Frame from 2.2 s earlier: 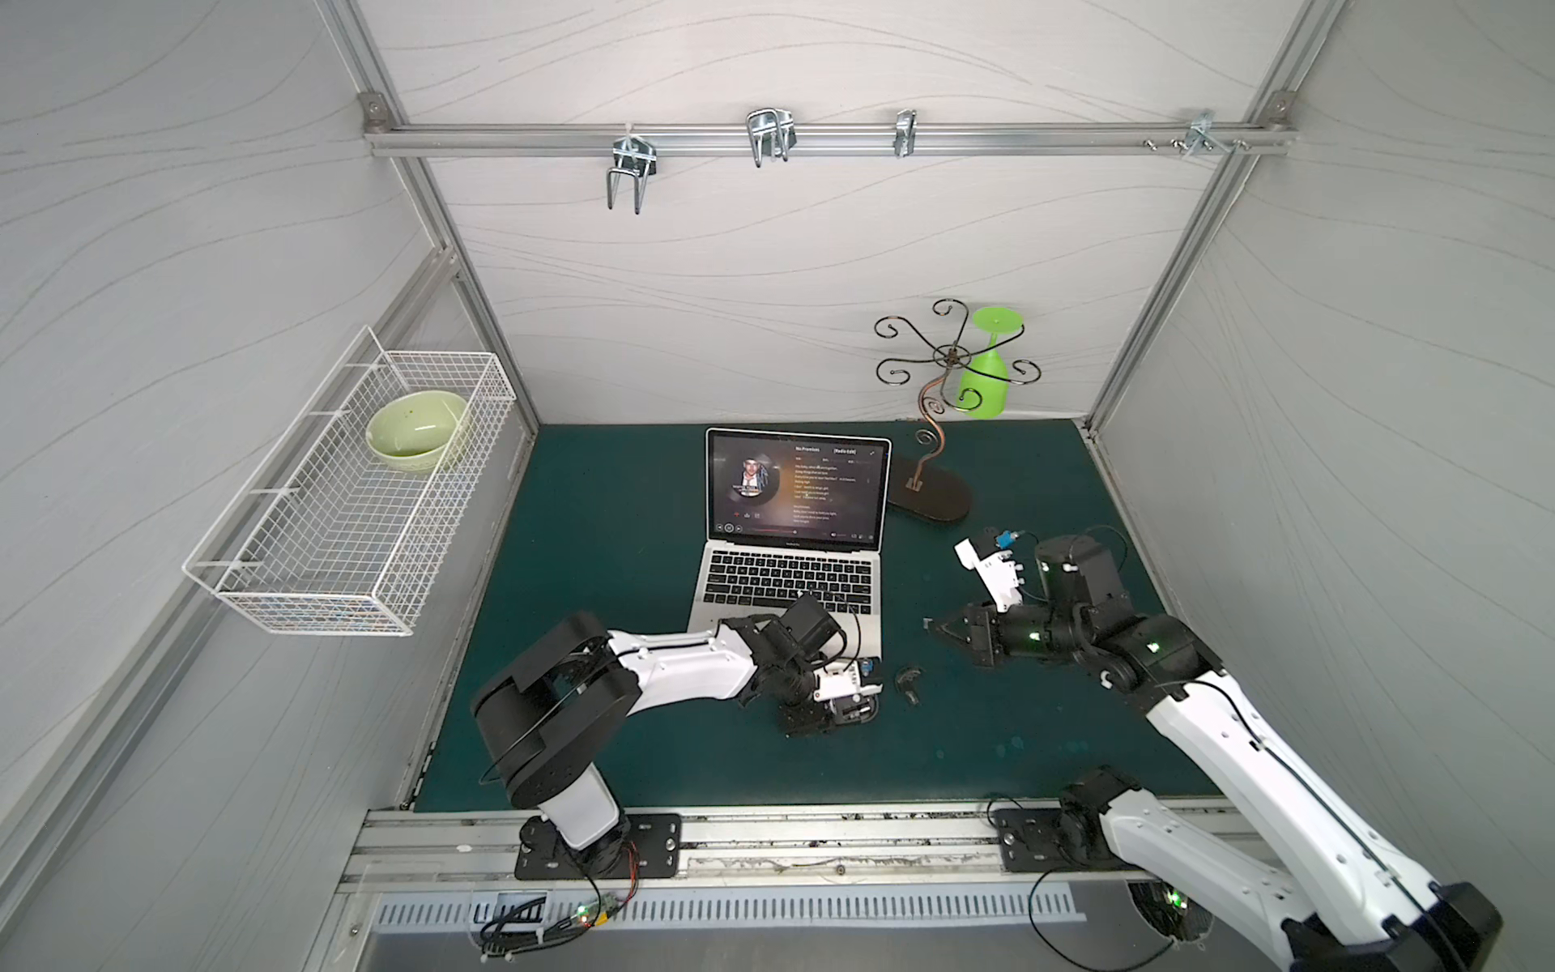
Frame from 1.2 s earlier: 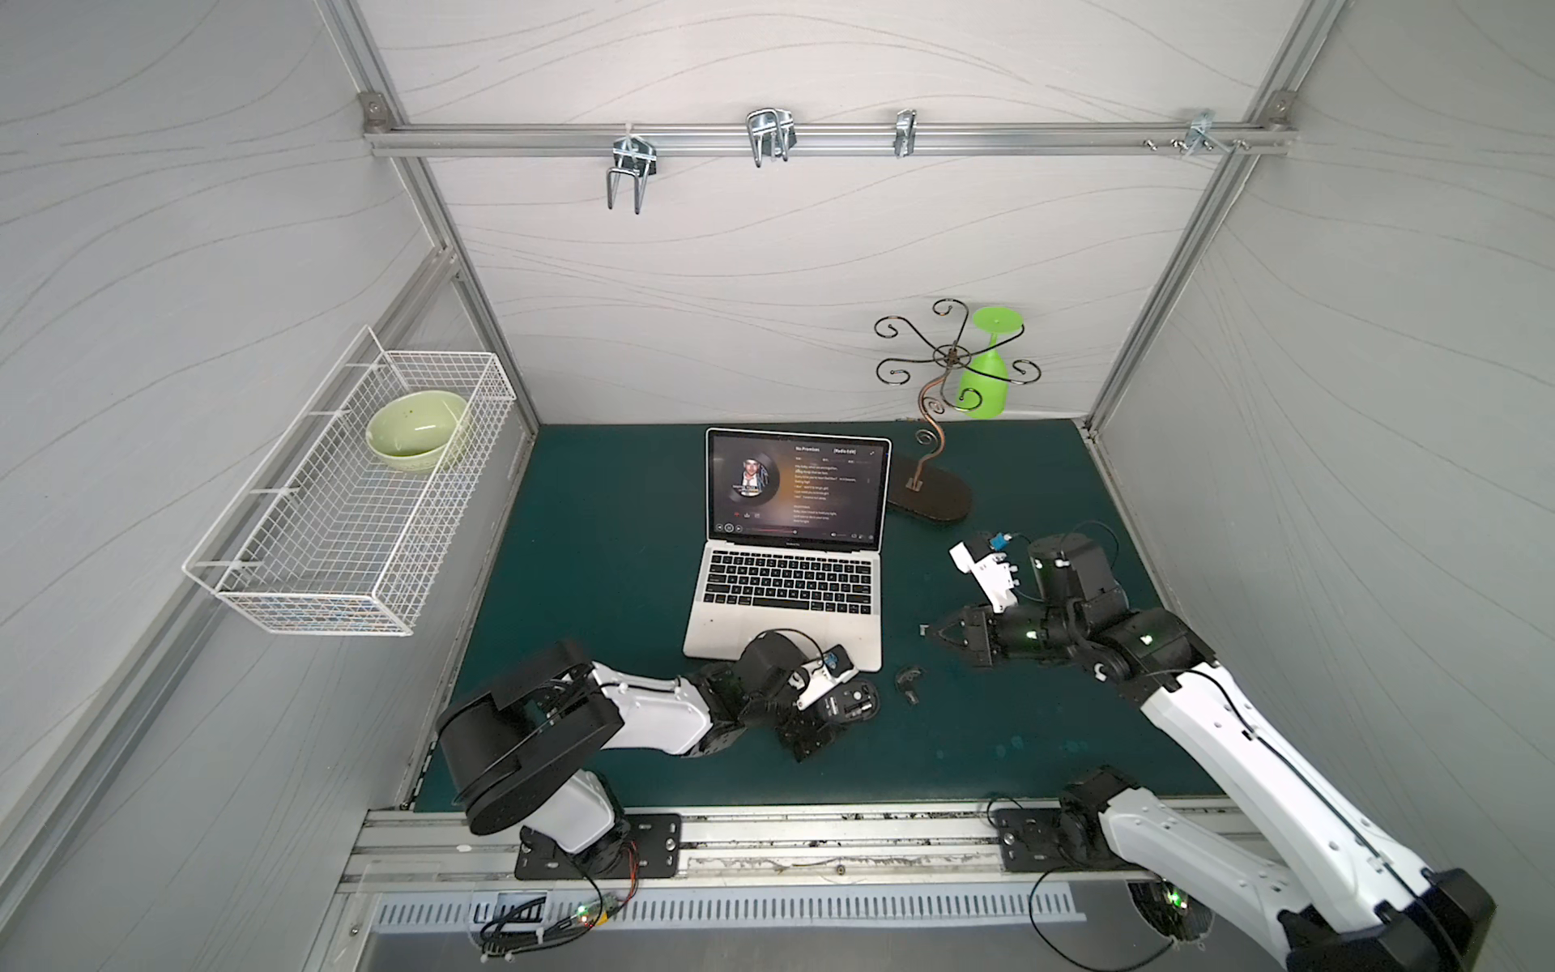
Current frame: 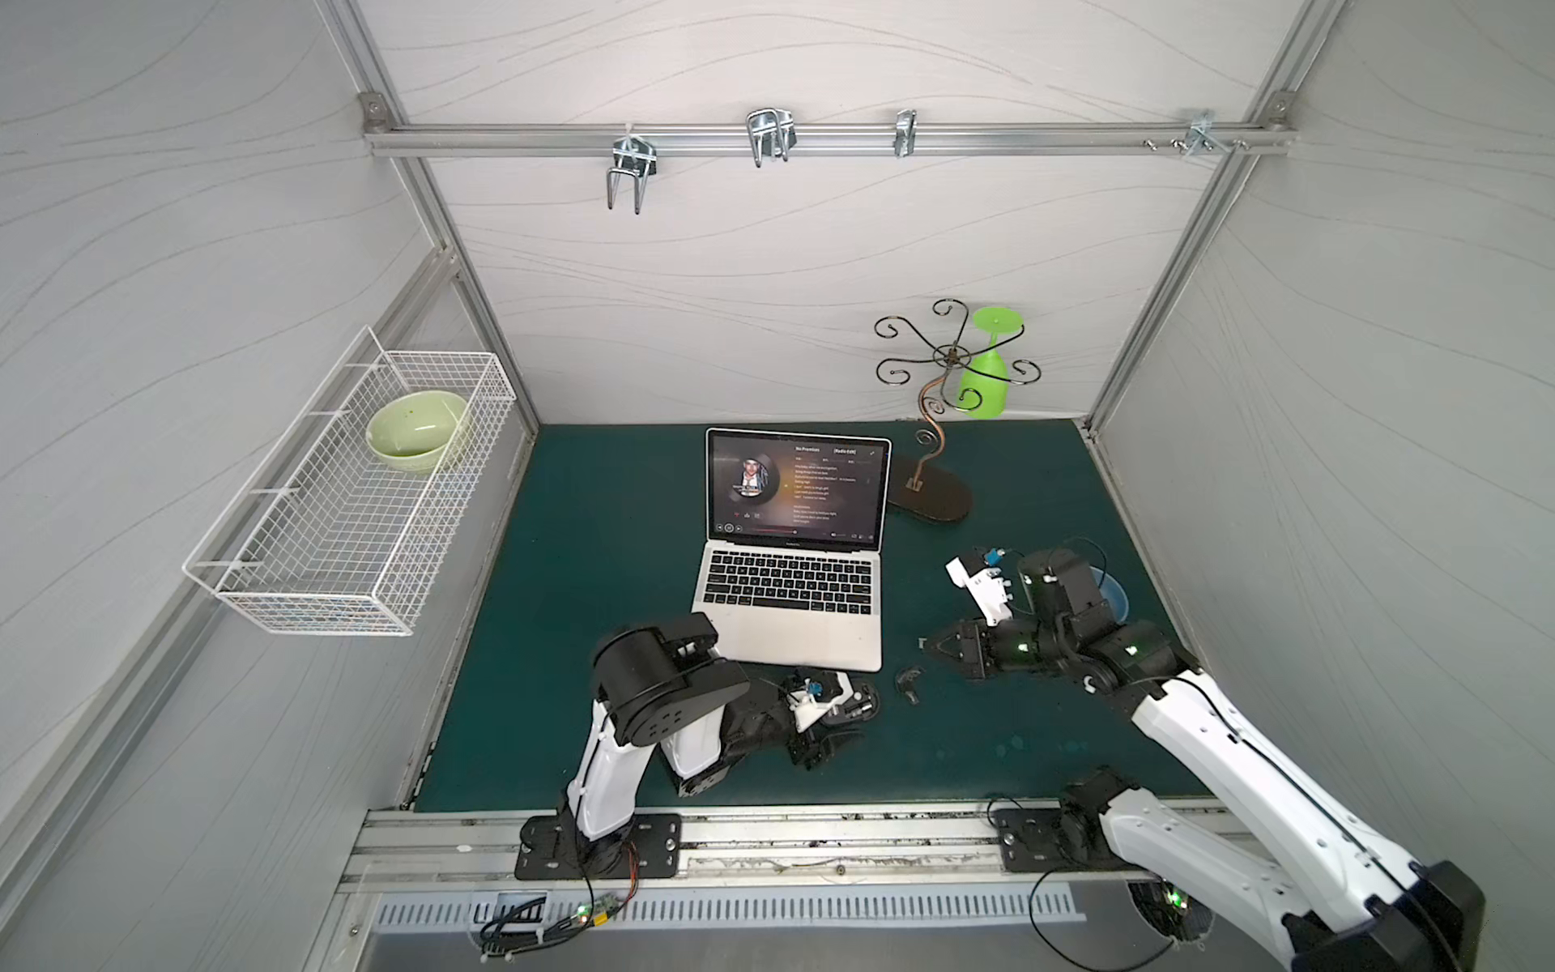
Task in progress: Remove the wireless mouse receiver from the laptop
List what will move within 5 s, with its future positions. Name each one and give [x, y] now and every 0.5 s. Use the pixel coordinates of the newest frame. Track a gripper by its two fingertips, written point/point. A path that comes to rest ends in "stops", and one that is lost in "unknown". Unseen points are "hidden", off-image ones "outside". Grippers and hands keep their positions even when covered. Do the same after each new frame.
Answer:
USB mouse receiver: [923, 642] [908, 667] [897, 691] [887, 706] [876, 712] [872, 714] [872, 714] hidden hidden hidden hidden
right gripper: [928, 639]/[926, 646] [910, 665]/[911, 672] [897, 689]/[899, 696] [887, 703]/[889, 711] [876, 708]/[879, 715] stops

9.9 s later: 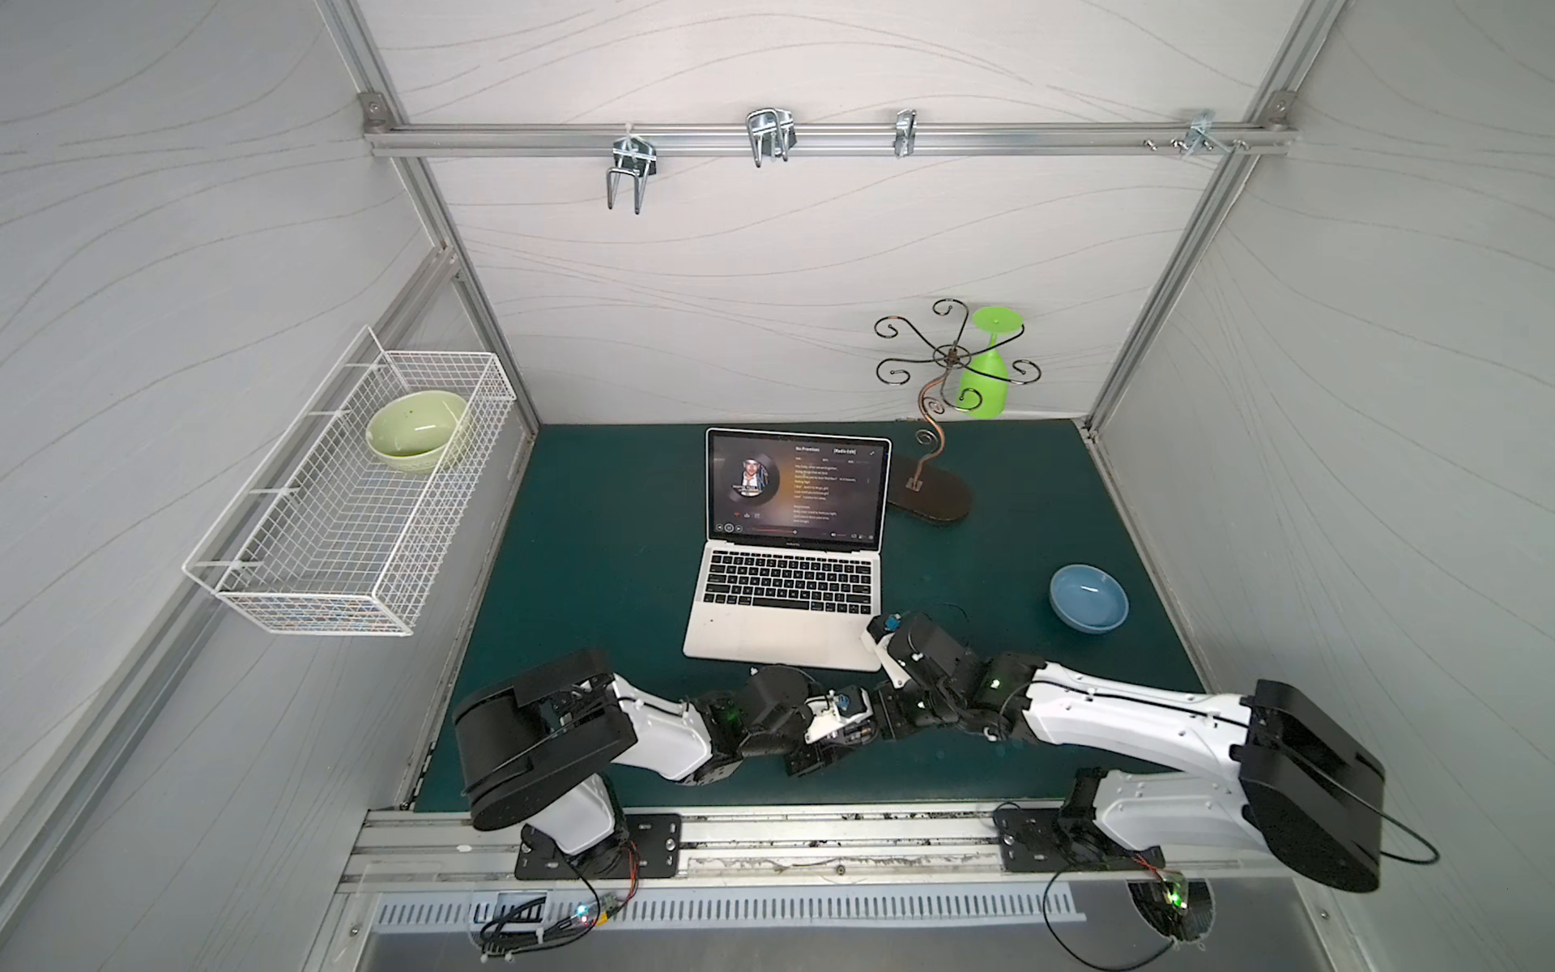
right gripper: [870, 714]/[872, 722] [867, 714]/[870, 722] [884, 696]/[888, 706] [901, 678]/[906, 690] [900, 669]/[911, 680] [898, 670]/[914, 680] [896, 673]/[913, 683] stops

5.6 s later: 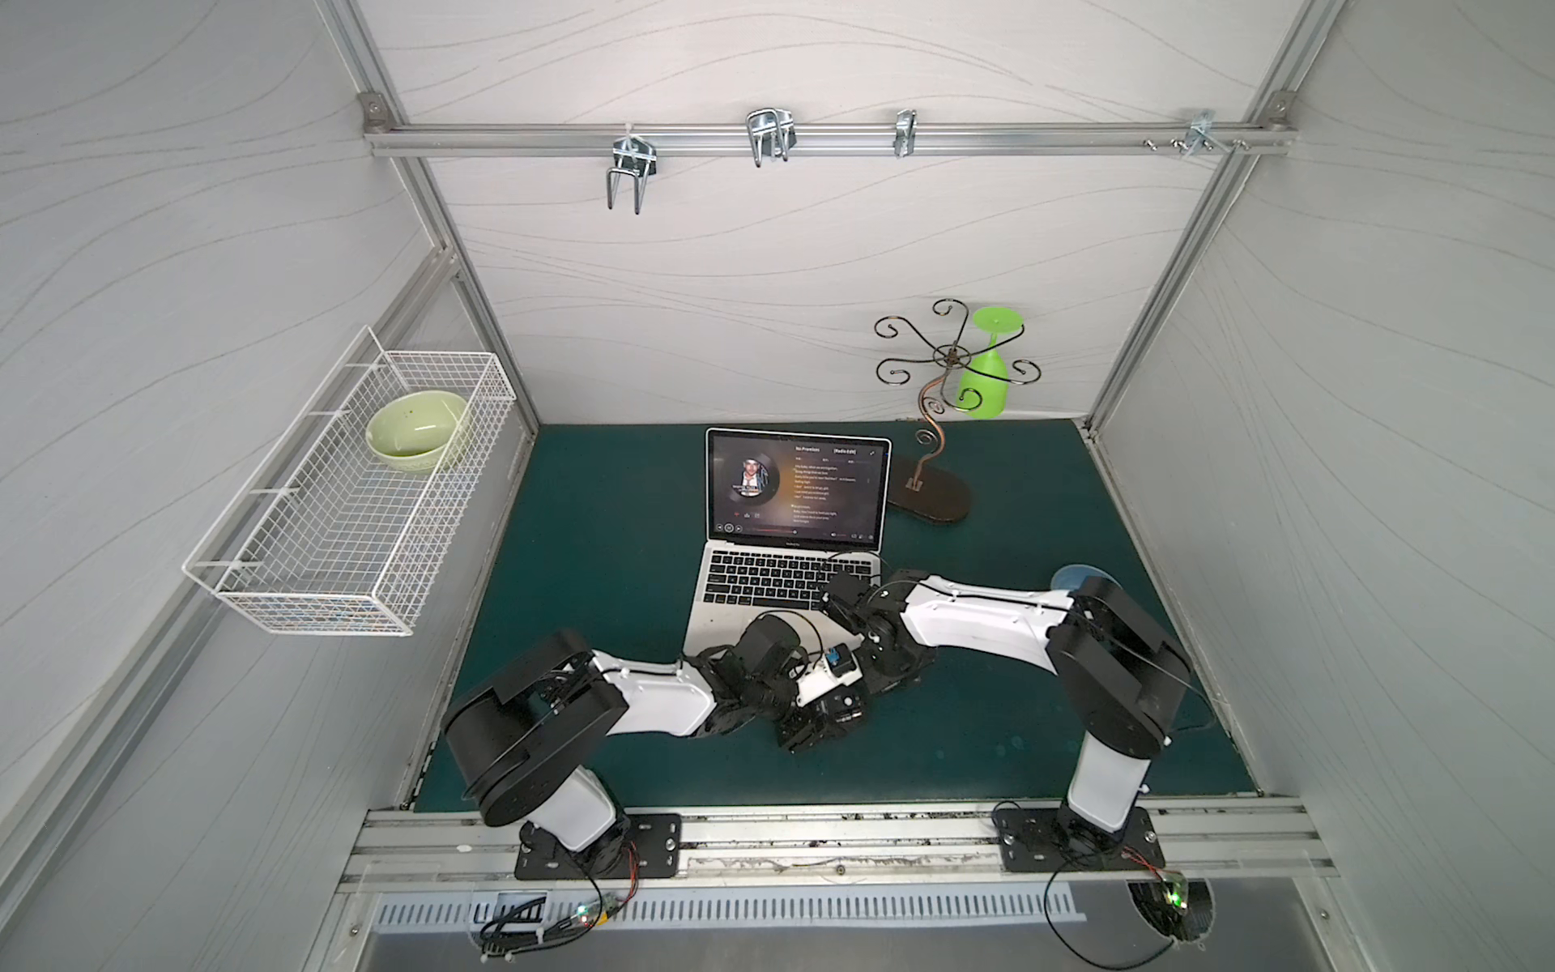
black battery cover: [889, 680] [889, 663] [871, 644] [863, 664] [853, 684] [845, 697] [840, 703] stops
right gripper: [882, 678]/[894, 685] [885, 659]/[894, 668] [874, 647]/[874, 656] [865, 668]/[867, 678] [855, 684]/[858, 693] [847, 695]/[850, 703] [842, 701]/[845, 708] stops

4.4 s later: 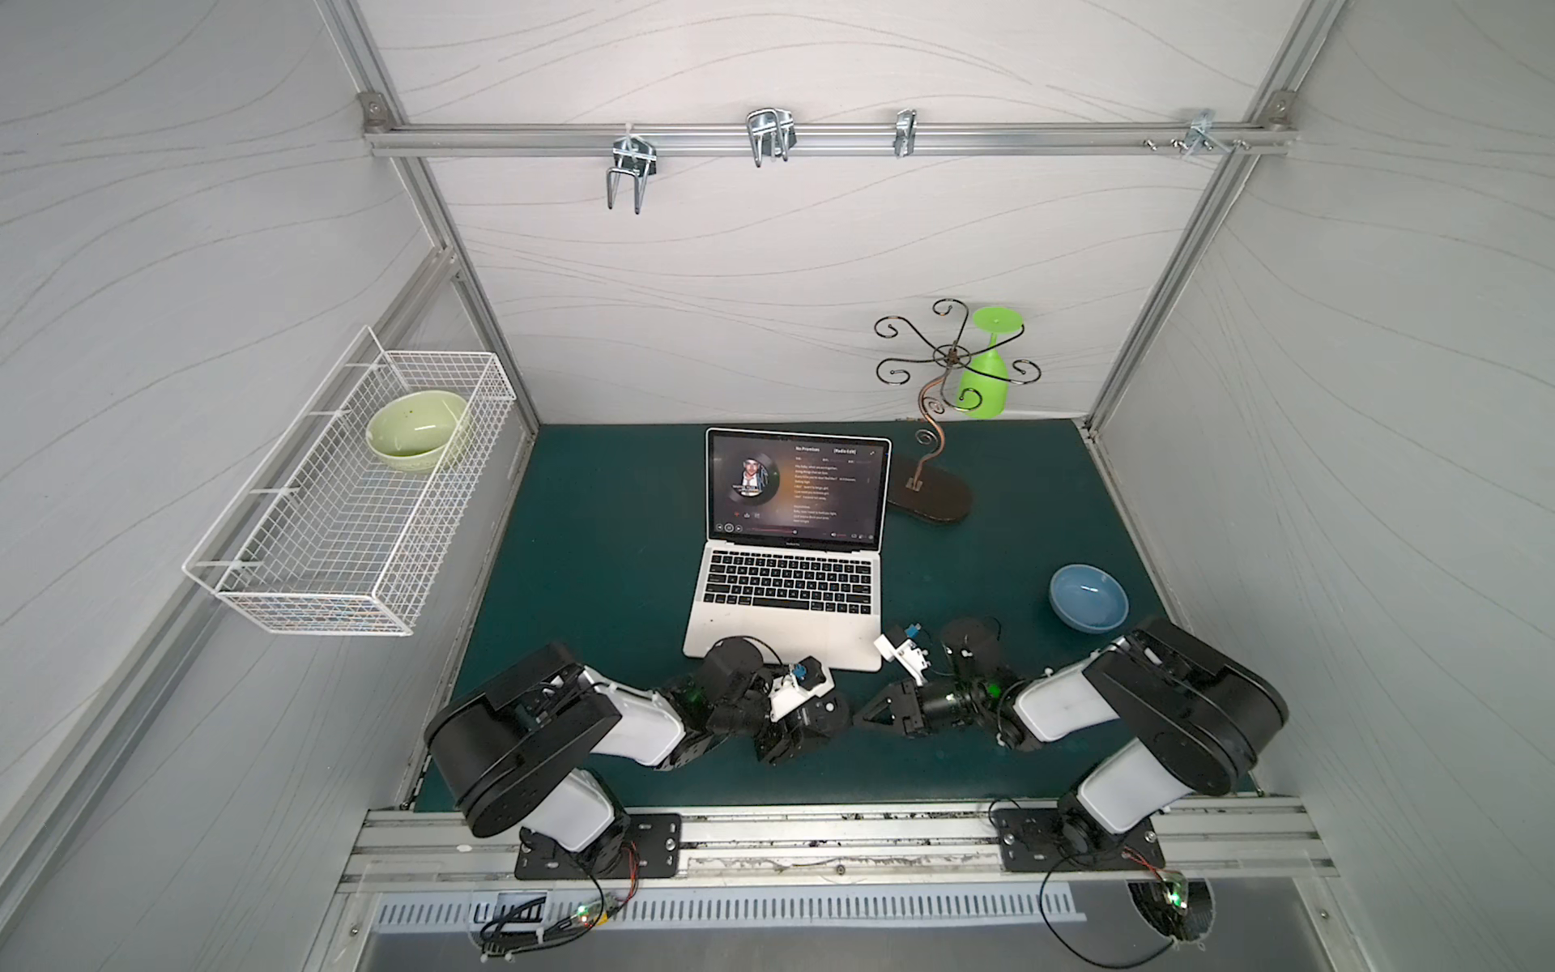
right gripper: [855, 712]/[858, 719] [845, 707]/[848, 714] [841, 711]/[846, 720] [836, 713]/[841, 723] [830, 714]/[834, 724] [823, 713]/[828, 724] [816, 712]/[821, 724] [834, 708]/[839, 718] [844, 710]/[848, 719] stops

